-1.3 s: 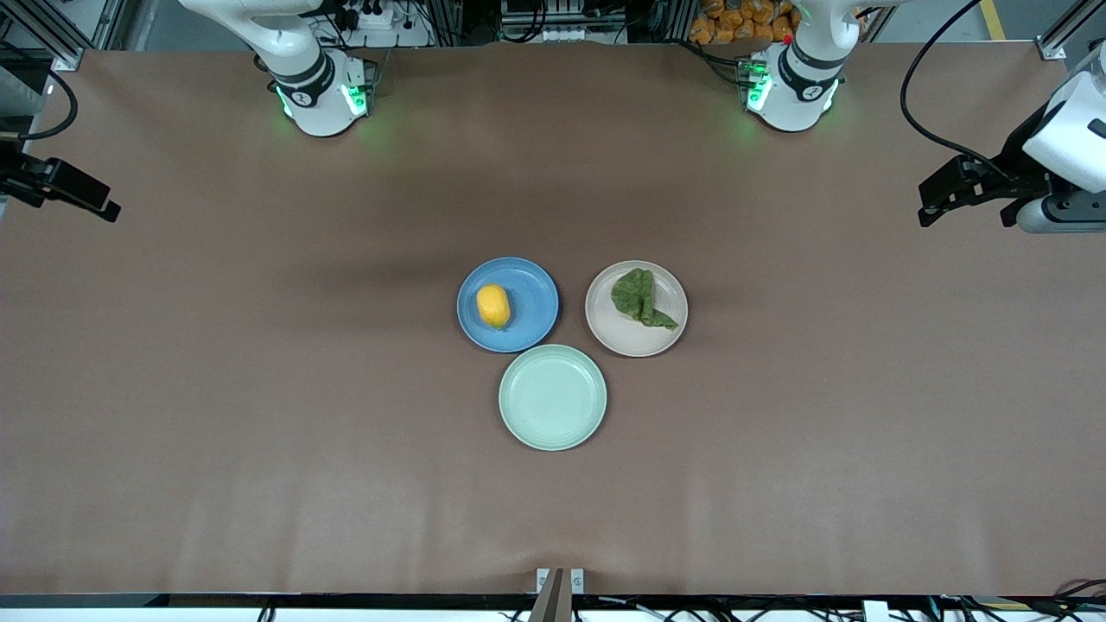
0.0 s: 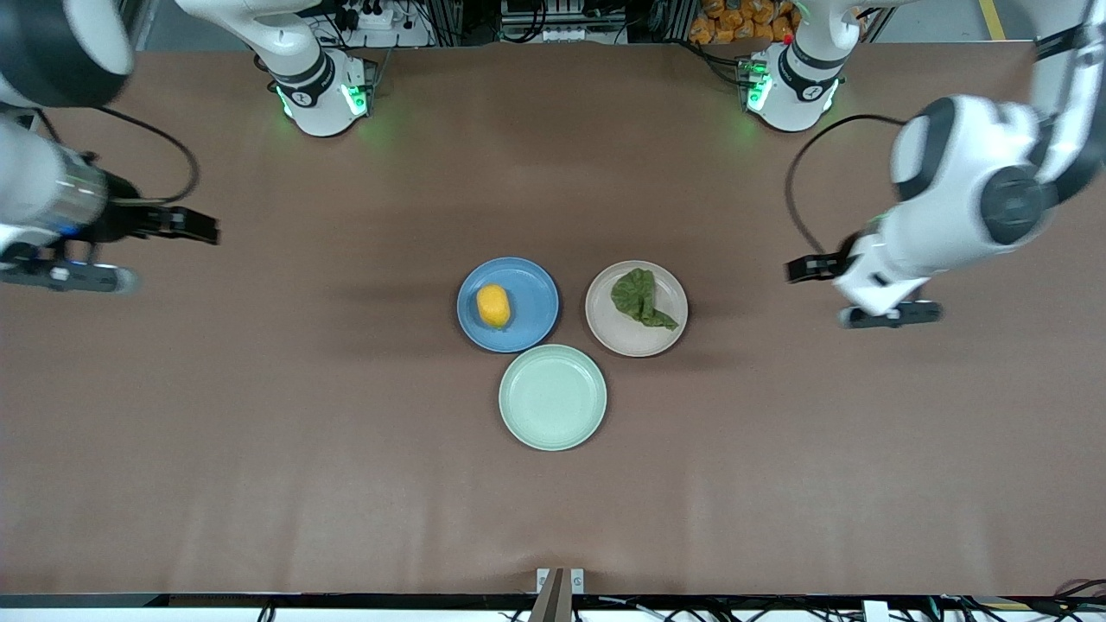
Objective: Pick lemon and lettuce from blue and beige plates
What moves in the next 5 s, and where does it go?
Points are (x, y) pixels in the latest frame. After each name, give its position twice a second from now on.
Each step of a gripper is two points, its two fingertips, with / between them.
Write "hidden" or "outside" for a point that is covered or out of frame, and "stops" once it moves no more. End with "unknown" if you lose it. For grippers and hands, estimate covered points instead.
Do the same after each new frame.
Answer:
yellow lemon: (493, 306) (493, 306) (493, 306) (493, 306) (493, 306) (493, 306) (491, 309) (465, 320) (392, 336) (310, 347) (287, 356)
green lettuce leaf: (641, 299) (641, 299) (641, 299) (641, 299) (641, 299) (653, 301) (734, 316) (818, 332) (816, 340) (800, 337) (800, 337)
robot's left gripper: (793, 278)/(847, 273) (683, 287)/(730, 274) (635, 298)/(675, 284) (632, 299)/(660, 289) (638, 298)/(651, 293) (644, 302)/(645, 302) (724, 314)/(725, 313) (842, 334)/(843, 334) (822, 334)/(823, 334) (812, 345)/(845, 336) (844, 326)/(899, 313)
robot's right gripper: (150, 231)/(215, 236) (275, 269)/(335, 264) (377, 298)/(430, 290) (440, 314)/(487, 309) (464, 313)/(509, 308) (477, 311)/(519, 307) (481, 313)/(509, 310) (458, 319)/(488, 317) (381, 348)/(412, 343) (296, 354)/(327, 348) (277, 365)/(307, 359)

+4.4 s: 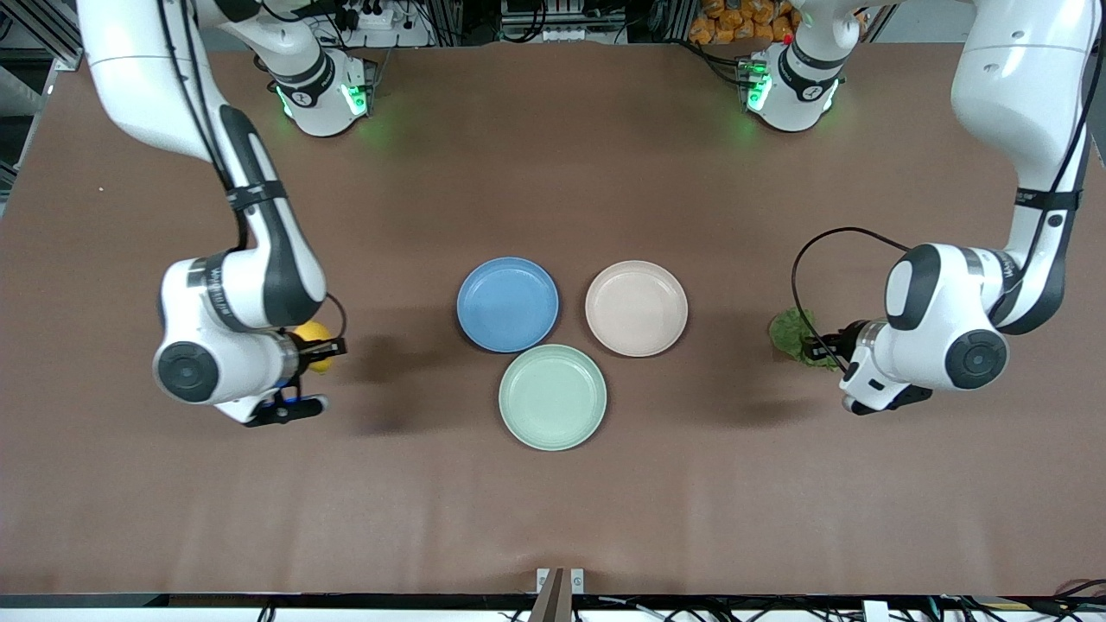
yellow lemon: (313, 346) (289, 355) stops
robot's left gripper: (810, 343)/(839, 335) (839, 331)/(894, 318) (864, 281)/(927, 268) (858, 250)/(925, 238) (867, 231)/(936, 218) (868, 221)/(938, 209) (872, 220)/(942, 207) (879, 216)/(949, 206) (891, 217)/(963, 211) (896, 216)/(970, 213) (900, 219)/(974, 216)
robot's right gripper: (304, 353)/(335, 347) (276, 365)/(307, 360) (275, 359)/(304, 354) (271, 357)/(302, 353) (230, 352)/(280, 344) (169, 293)/(226, 284) (125, 229)/(188, 219) (71, 195)/(141, 187) (51, 201)/(122, 199) (41, 207)/(114, 209) (36, 211)/(109, 213)

